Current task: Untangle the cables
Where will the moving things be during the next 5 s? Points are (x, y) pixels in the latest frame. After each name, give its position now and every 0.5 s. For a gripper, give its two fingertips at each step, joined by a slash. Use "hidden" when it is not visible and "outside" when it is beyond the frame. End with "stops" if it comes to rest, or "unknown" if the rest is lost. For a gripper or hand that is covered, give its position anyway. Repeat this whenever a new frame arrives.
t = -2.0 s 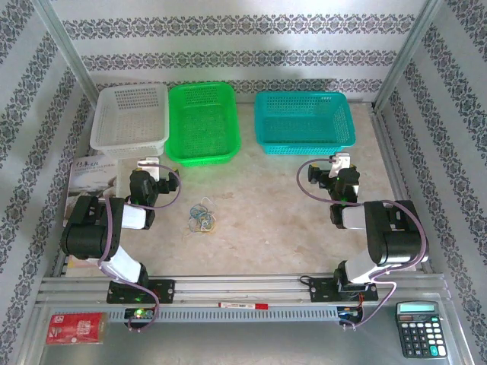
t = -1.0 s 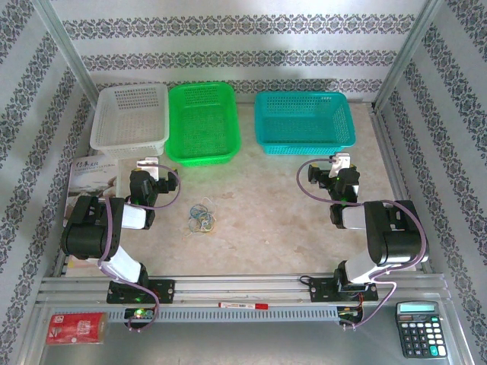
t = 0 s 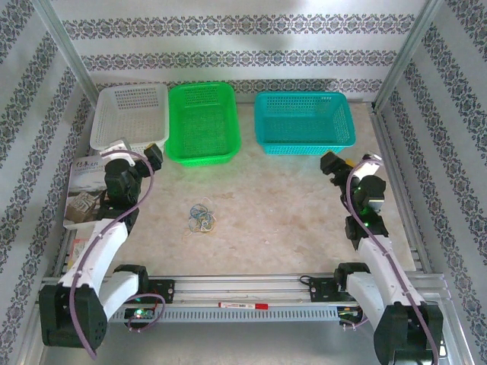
white cable: (203, 217) (203, 217) (203, 217) (203, 217) (203, 217) (203, 217) (203, 217) (203, 217) (204, 217) (223, 206) (245, 202)
blue cable: (200, 216) (200, 216) (200, 216) (200, 216) (200, 216) (200, 216) (200, 216) (200, 216) (200, 216) (216, 213) (240, 208)
multicoloured cable bundle: (202, 219) (202, 219) (202, 219) (202, 219) (202, 219) (202, 219) (202, 219) (202, 219) (202, 219) (221, 210) (243, 205)
robot's left gripper: (126, 156)/(152, 146) (166, 182)/(188, 175) (165, 192)/(187, 182) (164, 194)/(187, 184) (164, 194)/(186, 184) (164, 195)/(186, 185) (164, 195)/(186, 185) (164, 195)/(186, 185) (164, 195)/(186, 185) (165, 195)/(187, 185) (186, 188)/(207, 185)
robot's right gripper: (328, 151)/(344, 160) (253, 211)/(263, 209) (218, 217)/(225, 215) (209, 215)/(215, 214) (209, 214)/(213, 214) (211, 215)/(216, 214) (203, 225)/(210, 222) (200, 225)/(207, 222) (204, 223)/(204, 223) (223, 182)/(223, 182) (247, 172)/(247, 172)

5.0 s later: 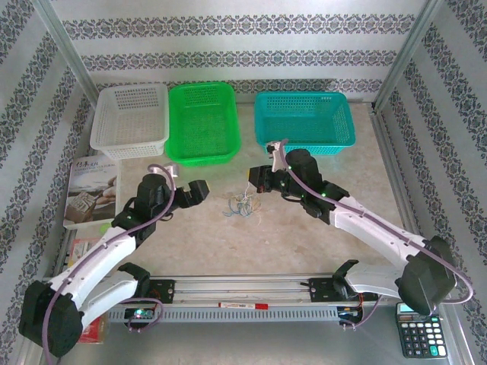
white cable: (245, 202) (250, 204) (250, 202) (251, 182) (249, 196) (246, 209) (246, 211) (246, 211) (244, 210) (247, 201) (255, 181)
blue cable: (240, 208) (246, 209) (246, 206) (245, 210) (244, 211) (243, 212) (243, 212) (243, 212) (242, 212) (244, 210) (252, 204)
robot's left gripper: (186, 188)/(206, 185) (223, 191)/(244, 200) (247, 185)/(257, 190) (244, 195)/(251, 199) (244, 195)/(251, 198) (242, 199)/(249, 202) (239, 200)/(248, 203) (239, 200)/(247, 203) (238, 200)/(247, 203) (235, 206)/(243, 208) (234, 209)/(242, 212)
robot's right gripper: (247, 172)/(247, 172) (249, 175)/(249, 175) (252, 172)/(252, 172) (266, 125)/(266, 125) (296, 86)/(296, 86) (292, 84)/(292, 84) (284, 180)/(295, 185) (272, 201)/(286, 202) (275, 200)/(275, 200) (281, 127)/(281, 127) (301, 93)/(301, 93)

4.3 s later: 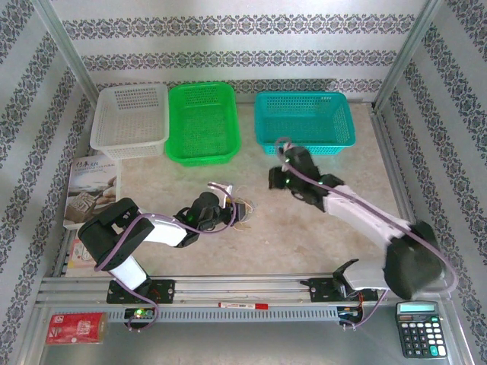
white cable: (243, 208) (252, 189) (260, 170) (269, 151) (265, 159) (262, 165) (259, 165) (254, 164) (269, 137) (289, 97) (289, 96)
blue cable: (241, 212) (249, 206) (256, 200) (264, 195) (264, 208) (264, 218) (262, 214) (260, 214) (255, 221) stops
multicoloured cable bundle: (242, 211) (249, 205) (255, 198) (262, 192) (263, 205) (263, 214) (259, 212) (257, 213) (252, 220) (250, 223) (249, 224)
robot's left gripper: (236, 203)/(245, 205) (235, 210)/(241, 212) (233, 199)/(245, 204) (239, 183)/(255, 192) (250, 183)/(265, 192) (252, 187)/(266, 195) (244, 190)/(259, 199) (259, 188)/(266, 192) (255, 200)/(257, 201) (250, 203)/(256, 206) (249, 183)/(267, 191)
robot's right gripper: (272, 175)/(272, 175) (302, 93)/(302, 93) (294, 110)/(294, 110) (273, 127)/(273, 127) (265, 131)/(265, 131) (261, 133)/(261, 133) (261, 132)/(261, 132) (256, 134)/(256, 134) (277, 91)/(277, 91) (320, 46)/(320, 46) (311, 54)/(311, 54)

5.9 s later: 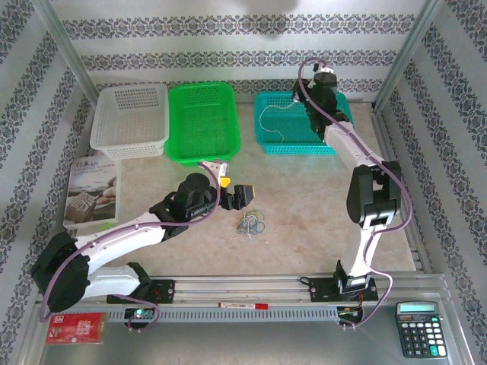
white cable: (279, 113) (291, 128) (295, 127) stops
blue cable: (252, 224) (252, 224) (252, 224) (252, 224) (251, 224) (242, 212) (241, 209) (242, 205) stops
multicoloured cable bundle: (249, 224) (249, 224) (249, 224) (249, 224) (248, 224) (240, 215) stops
robot's left gripper: (231, 180)/(252, 187) (226, 187)/(248, 192) (218, 189)/(239, 191) (209, 191)/(231, 191) (211, 195)/(233, 195) (211, 194)/(232, 193) (209, 193)/(231, 192) (225, 187)/(239, 184) (239, 186)/(247, 182) (243, 184)/(248, 181) (246, 184)/(248, 182)
robot's right gripper: (301, 81)/(303, 82) (301, 79)/(313, 85) (265, 164)/(277, 165) (260, 225)/(269, 223) (256, 228)/(260, 227) (247, 207)/(247, 207) (252, 211)/(252, 211) (252, 199)/(252, 199) stops

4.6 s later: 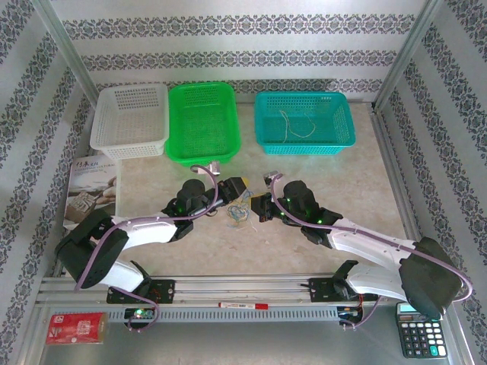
blue cable: (242, 205) (243, 205) (244, 205) (245, 205) (248, 195) (247, 182) (242, 171) (237, 160) (232, 148) (215, 134) (206, 130)
multicoloured cable bundle: (239, 212) (240, 212) (241, 213) (241, 213) (247, 211) (248, 208) (248, 207) stops
robot's left gripper: (244, 184)/(248, 181) (246, 183)/(248, 182) (248, 180)/(248, 180) (251, 169)/(251, 169) (252, 150)/(252, 150) (241, 129)/(241, 129) (234, 99)/(234, 99) (236, 75)/(236, 75) (238, 74)/(238, 74) (204, 56)/(204, 56) (206, 56)/(206, 56)
robot's right gripper: (249, 200)/(249, 200) (249, 199)/(249, 199) (252, 198)/(263, 195) (248, 195)/(260, 191) (242, 191)/(248, 189) (251, 193)/(257, 192) (255, 192)/(261, 191) (258, 192)/(265, 193) (257, 191)/(268, 190) (267, 192)/(280, 191) (278, 198)/(291, 197)

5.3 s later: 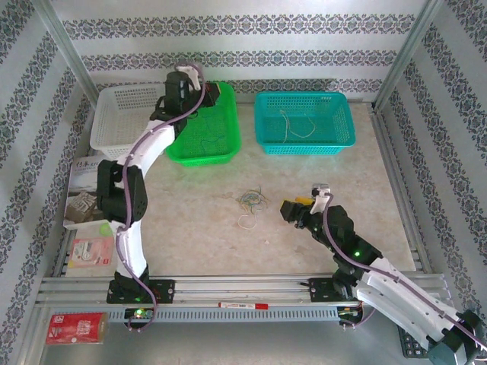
white cable: (295, 127) (295, 127) (295, 127) (301, 129) (306, 130) stops
blue cable: (210, 137) (216, 139) (230, 144) (239, 151) (247, 157) stops
white plastic basket: (131, 121) (131, 121) (134, 121) (135, 121) (136, 120) (136, 120) (137, 121) (157, 124) (154, 135) stops
green plastic basket: (202, 123) (205, 124) (215, 126) (223, 131) (231, 135) stops
teal plastic basket: (304, 122) (304, 122) (304, 122) (310, 123) (316, 124) stops
robot's left gripper: (217, 87)/(217, 87) (226, 126)/(226, 126) (249, 138)/(249, 138) (267, 156)/(267, 156) (249, 130)/(267, 126) (171, 108)/(192, 98) (172, 136)/(192, 127) (192, 147)/(208, 135) (189, 123)/(204, 113) (209, 166)/(226, 160) (216, 191)/(234, 184)
robot's right gripper: (283, 200)/(295, 199) (290, 202)/(303, 201) (294, 198)/(307, 197) (293, 199)/(307, 198) (293, 198)/(307, 197) (293, 198)/(307, 197) (295, 197)/(309, 197) (293, 198)/(307, 197) (290, 197)/(304, 196) (277, 204)/(290, 203) (258, 203)/(270, 202)

